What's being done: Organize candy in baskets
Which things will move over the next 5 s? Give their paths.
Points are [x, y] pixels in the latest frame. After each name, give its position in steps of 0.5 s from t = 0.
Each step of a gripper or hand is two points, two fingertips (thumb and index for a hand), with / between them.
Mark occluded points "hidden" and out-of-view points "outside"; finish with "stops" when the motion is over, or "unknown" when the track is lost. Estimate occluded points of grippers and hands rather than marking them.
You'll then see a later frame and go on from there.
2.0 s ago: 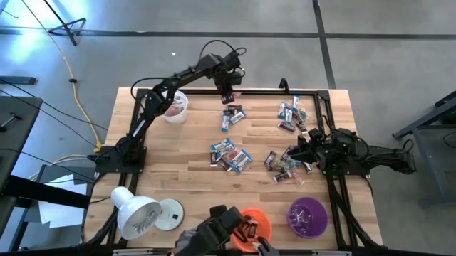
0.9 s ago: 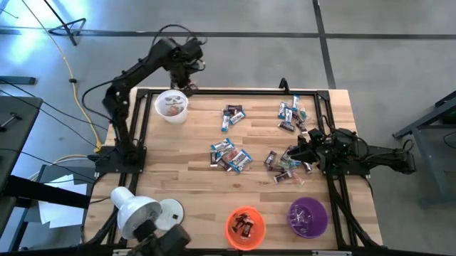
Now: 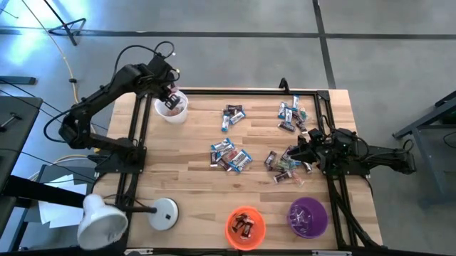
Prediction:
pink wrapped candy: [174, 90] [182, 95] [183, 97] [183, 97] [180, 98] [177, 104] stops
white desk lamp: [125, 221] [113, 189] [121, 194] [133, 201] stops
gloved hand: outside [161, 187]/[151, 183] [156, 188]/[141, 192] [157, 191]/[145, 196] outside outside outside outside outside outside [198, 250]/[191, 249]
robot's left gripper: [168, 95]/[168, 95] [177, 100]/[177, 100] [178, 102]/[178, 102] [178, 102]/[178, 102] [173, 99]/[173, 99] [168, 100]/[169, 100] [183, 102]/[187, 106] [212, 115]/[214, 119] [230, 114]/[232, 118] [225, 110]/[225, 116] [225, 109]/[225, 114]

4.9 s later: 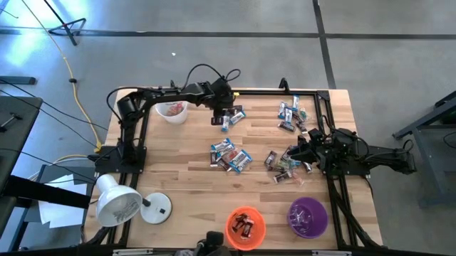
brown chocolate bar: [229, 112] [229, 112] [229, 113] [227, 113] [226, 114] [224, 111] [222, 104] [226, 121] [240, 159] [248, 198] [247, 207]
gloved hand: [197, 252]/[190, 250] [200, 243]/[191, 244] [196, 243]/[187, 242] [190, 246]/[181, 244] [184, 248]/[176, 246] [184, 249]/[176, 247] outside outside outside outside outside
robot's left gripper: [226, 107]/[226, 112] [227, 109]/[226, 114] [228, 109]/[227, 113] [227, 110]/[227, 115] [224, 113]/[224, 115] [223, 113]/[224, 113] [219, 103]/[220, 104] [224, 121]/[224, 122] [239, 163]/[239, 164] [243, 197]/[243, 198] [247, 211]/[247, 212]

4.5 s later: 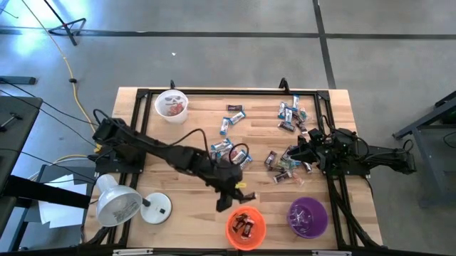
brown chocolate bar: [248, 198] [247, 207] [246, 215] [246, 221] [247, 224] stops
robot's left gripper: [243, 197]/[243, 198] [247, 211]/[247, 212] [241, 218]/[241, 219] [243, 215]/[243, 221] [244, 213]/[244, 219] [244, 214]/[245, 220] [244, 213]/[245, 219] [240, 206]/[240, 212] [235, 181]/[235, 187] [231, 159]/[231, 164] [228, 146]/[228, 151]

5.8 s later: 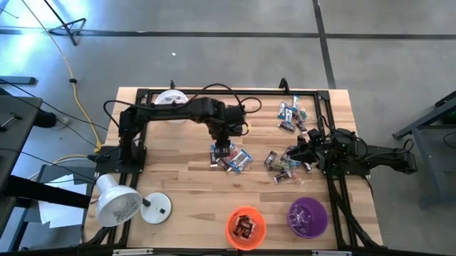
gloved hand: outside outside outside outside outside outside outside [192, 252]/[185, 250] [193, 248]/[185, 246] [194, 244]/[185, 241] [194, 243]/[185, 240]
bare hand on the left: outside outside [42, 1]/[45, 5] [98, 0]/[101, 2] [139, 0]/[142, 3] outside outside [145, 0]/[147, 4] [142, 2]/[146, 5] stops
bare hand on the right: outside outside [74, 11]/[85, 12] outside outside [204, 4]/[212, 9] outside [185, 16]/[188, 21] outside outside [193, 8]/[200, 17]
robot's left gripper: [226, 142]/[227, 147] [226, 144]/[226, 149] [225, 143]/[225, 148] [228, 130]/[228, 135] [229, 121]/[230, 126] [223, 111]/[225, 117] [218, 106]/[219, 111] [219, 105]/[220, 110] [217, 107]/[218, 112] [220, 104]/[221, 110] [222, 106]/[222, 111]

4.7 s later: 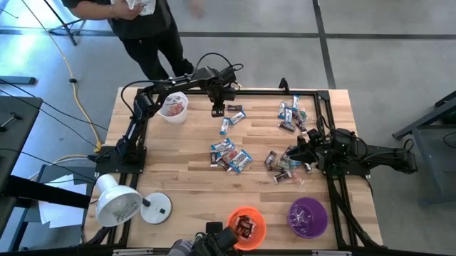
gloved hand: [194, 243]/[185, 240] [195, 243]/[185, 240] [197, 245]/[187, 241] [198, 245]/[189, 241] [199, 245]/[190, 242] [203, 243]/[194, 240] [201, 246]/[192, 244] [188, 240]/[177, 237] [144, 197]/[125, 192] [164, 203]/[140, 206] [178, 236]/[156, 236]
bare hand on the left: [138, 4]/[142, 8] [141, 1]/[146, 4] [135, 1]/[139, 4] [134, 3]/[139, 7] [135, 5]/[140, 9] [150, 0]/[154, 2] outside outside outside outside outside
bare hand on the right: [192, 12]/[199, 17] [194, 5]/[202, 17] outside outside [187, 6]/[194, 10] [185, 6]/[190, 10] outside outside outside outside [185, 5]/[189, 8]

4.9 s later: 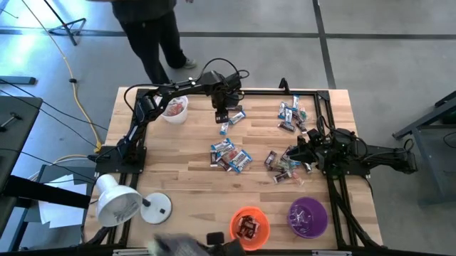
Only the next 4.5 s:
gloved hand: [178, 236]/[156, 236] outside outside [194, 250]/[185, 246] [189, 239]/[178, 235] [185, 230]/[178, 226] stops
bare hand on the left: outside [139, 0]/[142, 3] [144, 0]/[147, 3] [146, 0]/[149, 1] [145, 0]/[149, 1] [142, 0]/[146, 1] [140, 0]/[144, 1] [135, 0]/[139, 1] outside [121, 0]/[125, 4]
bare hand on the right: [187, 1]/[191, 3] [176, 21]/[181, 27] [190, 9]/[195, 13] [185, 18]/[189, 22] [187, 9]/[192, 12] [189, 15]/[193, 19] [190, 15]/[194, 18] outside outside outside
robot's left gripper: [223, 111]/[223, 117] [222, 111]/[223, 117] [220, 112]/[220, 117] [225, 114]/[224, 119] [221, 100]/[220, 105] [230, 90]/[230, 96] stops

